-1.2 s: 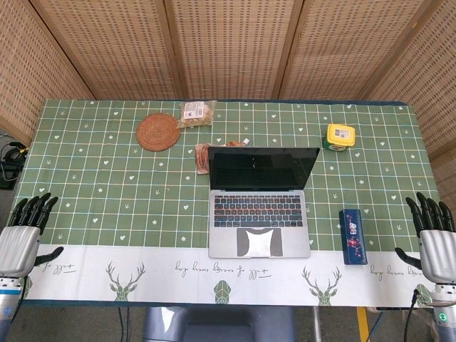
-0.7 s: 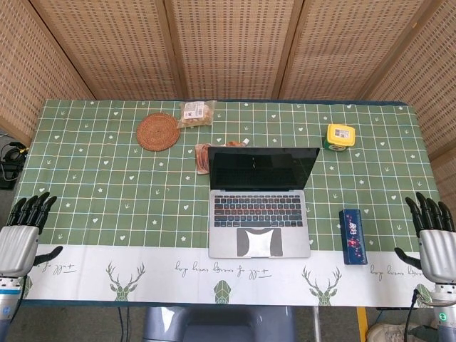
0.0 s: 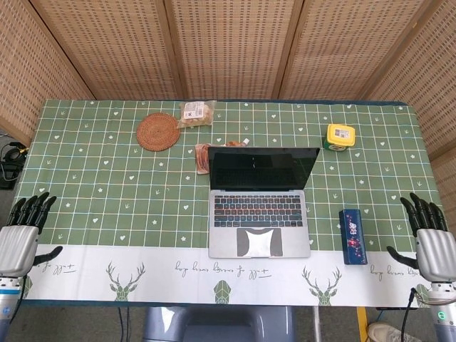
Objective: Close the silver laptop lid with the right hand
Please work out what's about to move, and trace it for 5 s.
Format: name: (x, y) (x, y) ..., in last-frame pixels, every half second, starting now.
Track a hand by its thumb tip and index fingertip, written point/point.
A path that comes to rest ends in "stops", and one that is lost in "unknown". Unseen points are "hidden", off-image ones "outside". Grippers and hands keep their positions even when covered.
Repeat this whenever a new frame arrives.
silver laptop: (259, 202) (259, 202) (259, 202) (259, 202) (259, 202) (259, 202) (256, 206) (254, 209) (252, 212) (253, 227) (252, 230)
right robot hand: (388, 247)/(401, 198) (382, 212)/(388, 176) (368, 184)/(364, 154) (348, 172)/(345, 145) (331, 168)/(328, 141) (320, 166)/(311, 143) (318, 165)/(307, 146) (317, 167)/(304, 151) (316, 170)/(300, 157) (316, 175)/(297, 170) (316, 182)/(297, 175)

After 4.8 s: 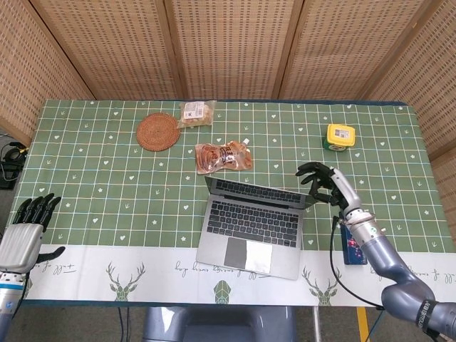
left robot hand: (64, 247)/(61, 197) (65, 248)/(61, 198) (65, 249)/(62, 199) (66, 249)/(63, 199) (67, 250)/(64, 201) (67, 251)/(65, 201) (67, 251)/(66, 201) stops
right robot hand: (315, 180)/(296, 175) (317, 184)/(298, 177) (315, 191)/(295, 185) (312, 198)/(293, 193) (305, 214)/(286, 210) (297, 229)/(278, 225) (291, 240)/(273, 236) (287, 248)/(269, 244) (285, 255)/(267, 251) (282, 258)/(265, 255) (285, 254)/(271, 244)

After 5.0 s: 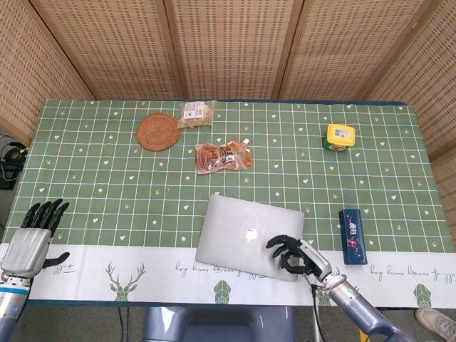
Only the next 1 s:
right robot hand: (282, 255)/(266, 247) (320, 239)/(328, 192) (382, 248)/(395, 197)

